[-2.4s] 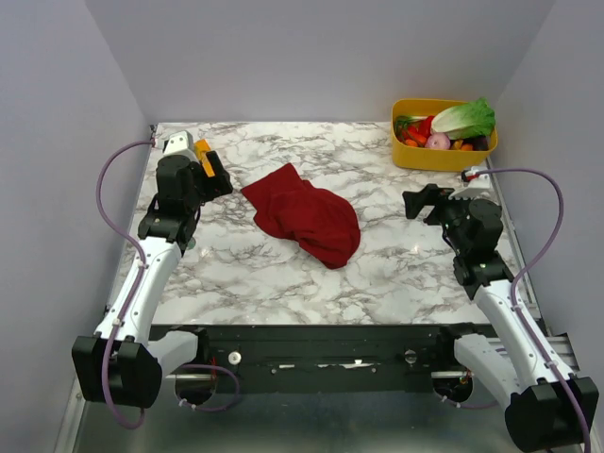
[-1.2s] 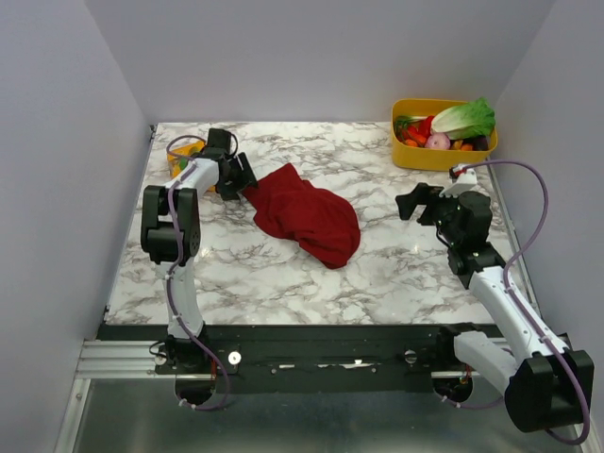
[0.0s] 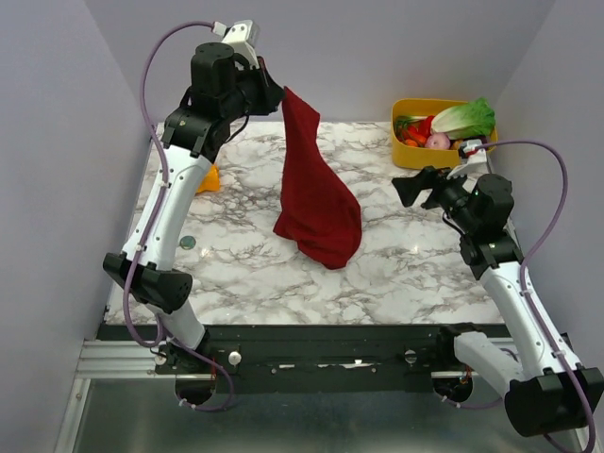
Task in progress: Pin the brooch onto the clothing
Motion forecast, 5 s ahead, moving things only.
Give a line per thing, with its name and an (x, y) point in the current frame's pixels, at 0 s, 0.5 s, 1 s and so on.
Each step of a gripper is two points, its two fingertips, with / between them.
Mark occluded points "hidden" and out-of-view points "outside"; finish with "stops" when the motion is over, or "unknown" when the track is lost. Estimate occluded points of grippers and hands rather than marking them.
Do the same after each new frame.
red T-shirt: (317, 196) (314, 208) (320, 219) (320, 201) (324, 200) (340, 260) (343, 266) (343, 266) (343, 266) (343, 264) (339, 260)
robot's left gripper: (282, 91)/(282, 91) (283, 133)/(283, 133) (329, 164)/(329, 164) (299, 145)/(323, 169) (266, 135)/(299, 154) (276, 174)/(305, 187) (300, 205)/(324, 215) (328, 225)/(341, 233) (333, 237)/(333, 237) (328, 204)/(328, 204) (313, 205)/(313, 205)
robot's right gripper: (395, 178)/(422, 174) (365, 185)/(386, 172) (312, 185)/(329, 163) (314, 119)/(314, 119) (366, 80)/(366, 80) (426, 211)/(454, 222) (371, 213)/(401, 214) (365, 223)/(394, 224) (361, 226)/(389, 225) (346, 228)/(370, 221) (333, 249)/(344, 240)

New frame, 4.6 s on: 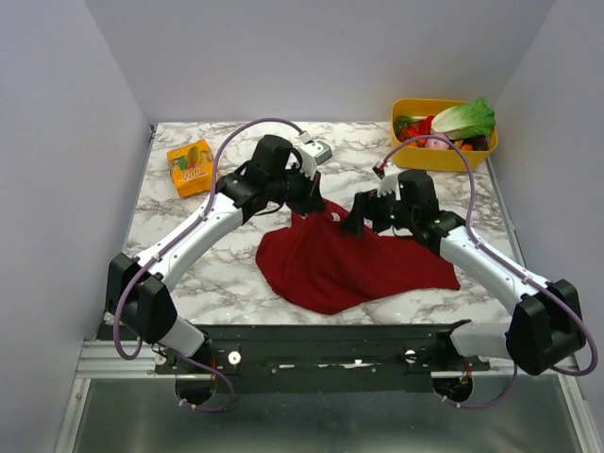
red T-shirt: (343, 263) (338, 259) (330, 213) (343, 211) (332, 236) (323, 232) (323, 235) (323, 237) (322, 237) (319, 234) (316, 231)
robot's left gripper: (326, 207)/(326, 207) (313, 203)/(313, 203) (288, 163)/(288, 163) (261, 143)/(261, 143) (261, 128)/(261, 128) (274, 113)/(274, 113) (260, 125)/(286, 127) (259, 245)/(283, 241) (270, 300)/(293, 296) (281, 316)/(305, 313) (304, 324)/(318, 322)
robot's right gripper: (341, 224)/(363, 216) (337, 251)/(339, 250) (373, 176)/(373, 176) (404, 184)/(404, 184) (411, 183)/(411, 183) (348, 157)/(348, 157) (352, 147)/(375, 143) (377, 255)/(403, 261) (371, 301)/(396, 302) (371, 285)/(371, 285) (364, 265)/(364, 265)

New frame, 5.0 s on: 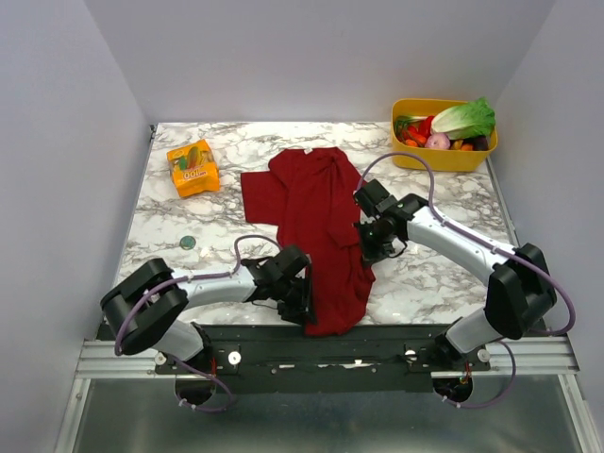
red T-shirt: (316, 231) (315, 219) (328, 174) (324, 205) (310, 153) (303, 127) (312, 190) (317, 225) (317, 243) stops
robot's left gripper: (306, 323)/(317, 322) (296, 273)/(296, 273) (252, 120)/(252, 120) (210, 96)/(210, 96) (208, 64)/(208, 64) (196, 84)/(196, 84) (236, 230)/(236, 230) (240, 274)/(240, 274) (215, 275)/(243, 269) (233, 239)/(253, 235) (257, 197)/(257, 197)
robot's right gripper: (364, 264)/(364, 264) (368, 241)/(368, 241) (424, 157)/(424, 157) (451, 147)/(451, 147) (406, 76)/(406, 76) (402, 93)/(402, 93) (395, 264)/(395, 264) (402, 293)/(402, 293) (392, 297)/(418, 302) (378, 256)/(403, 258) (384, 205)/(384, 205)

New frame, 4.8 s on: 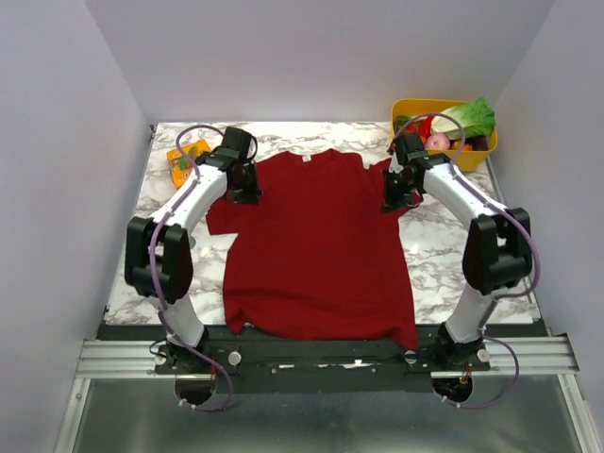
robot's left gripper: (257, 202)/(257, 202) (246, 198)/(246, 198) (231, 200)/(231, 200) (226, 203)/(226, 203) (211, 214)/(211, 214) (212, 192)/(212, 192) (257, 177)/(257, 177) (257, 193)/(257, 193) (250, 191)/(250, 191) (256, 182)/(256, 182) (235, 138)/(235, 138)
robot's right gripper: (383, 211)/(383, 211) (395, 195)/(395, 195) (403, 194)/(403, 194) (403, 203)/(403, 203) (407, 220)/(407, 220) (407, 212)/(407, 212) (389, 174)/(389, 174) (379, 164)/(379, 164) (382, 157)/(382, 157) (380, 155)/(380, 155) (369, 177)/(369, 177)

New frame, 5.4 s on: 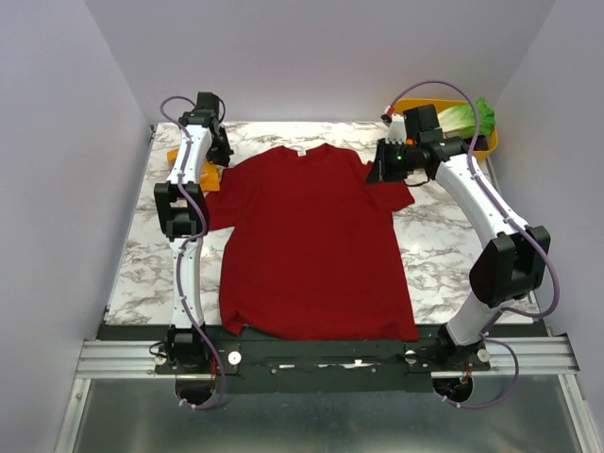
orange snack bag: (192, 168) (185, 171) (178, 170) stops
robot's left gripper: (225, 165)/(225, 165) (204, 178)/(204, 178) (219, 171)/(219, 171) (235, 188)/(235, 188) (239, 192)/(239, 192) (232, 187)/(232, 187) (228, 185)/(228, 185) (220, 182)/(220, 182) (235, 163)/(235, 163) (248, 222)/(248, 222) (240, 271)/(240, 271)
robot's right gripper: (367, 181)/(367, 181) (367, 190)/(367, 190) (368, 195)/(368, 195) (368, 198)/(368, 198) (367, 198)/(367, 198) (367, 198)/(367, 198) (368, 195)/(368, 195) (365, 191)/(365, 191) (366, 192)/(366, 192) (349, 250)/(349, 250) (371, 281)/(371, 281)

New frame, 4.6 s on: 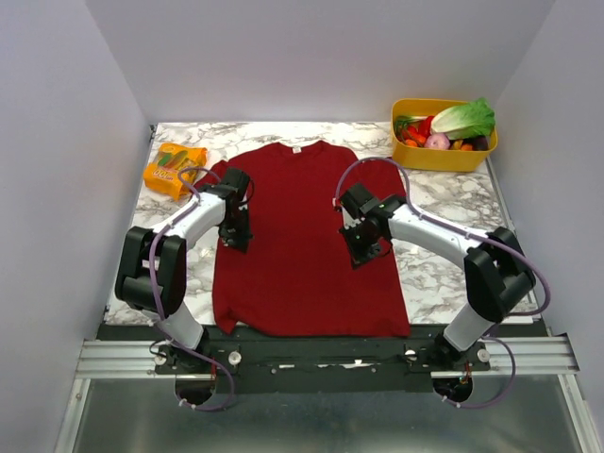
robot's left gripper: (245, 250)/(245, 250) (238, 278)/(238, 278) (234, 284)/(234, 284) (212, 227)/(229, 224) (170, 244)/(180, 230) (165, 240)/(175, 228) (177, 239)/(187, 229) (190, 244)/(198, 235) (187, 250)/(198, 240) (195, 249)/(204, 240) (203, 247)/(206, 244)
robot's right gripper: (355, 266)/(355, 266) (371, 281)/(371, 281) (375, 285)/(375, 285) (355, 246)/(355, 246) (285, 232)/(304, 223) (234, 230)/(248, 221) (215, 234)/(225, 228) (206, 249)/(214, 244) (202, 251)/(213, 247) stops

